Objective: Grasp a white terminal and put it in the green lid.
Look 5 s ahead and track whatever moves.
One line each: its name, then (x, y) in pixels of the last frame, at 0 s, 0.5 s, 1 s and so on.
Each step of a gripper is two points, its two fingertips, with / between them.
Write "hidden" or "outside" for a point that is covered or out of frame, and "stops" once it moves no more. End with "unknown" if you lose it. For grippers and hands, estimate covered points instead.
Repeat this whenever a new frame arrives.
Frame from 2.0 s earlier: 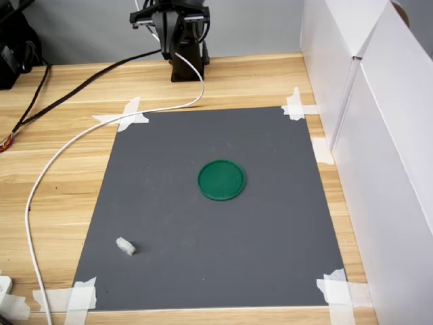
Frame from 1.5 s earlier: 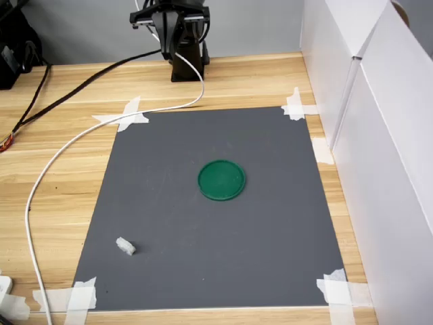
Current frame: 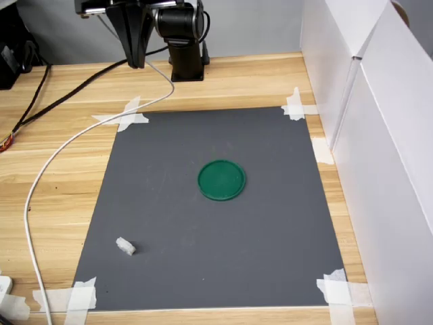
gripper: (139, 71)/(139, 71) (130, 99)/(130, 99) (124, 137)/(124, 137) (104, 161)/(104, 161) (97, 176)/(82, 185) (107, 174)/(51, 207) (124, 183)/(78, 222) (128, 200)/(91, 239) (127, 207)/(90, 244) (138, 214)/(103, 251) (138, 224)/(107, 262)

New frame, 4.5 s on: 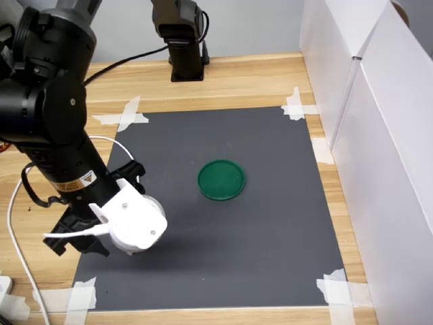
white terminal: (126, 246) hidden hidden hidden hidden hidden (198, 118) (204, 130) (214, 149) (221, 166) (224, 170)
gripper: (138, 214)/(103, 251) (138, 224)/(107, 262) (144, 227)/(114, 264) (134, 239)/(127, 248) (126, 228)/(121, 234) (119, 184)/(112, 189) (186, 134)/(182, 138) (198, 127)/(194, 131) (216, 149)/(213, 152) (220, 163)/(216, 168) (232, 159)/(216, 178)

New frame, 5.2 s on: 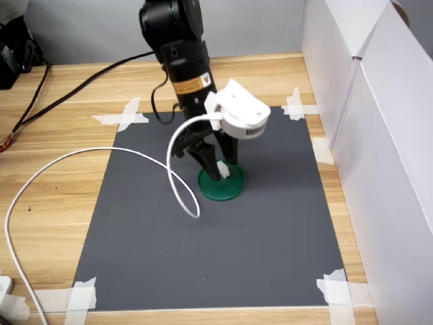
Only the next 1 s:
gripper: (233, 160)/(215, 178) (207, 102)/(207, 102) outside

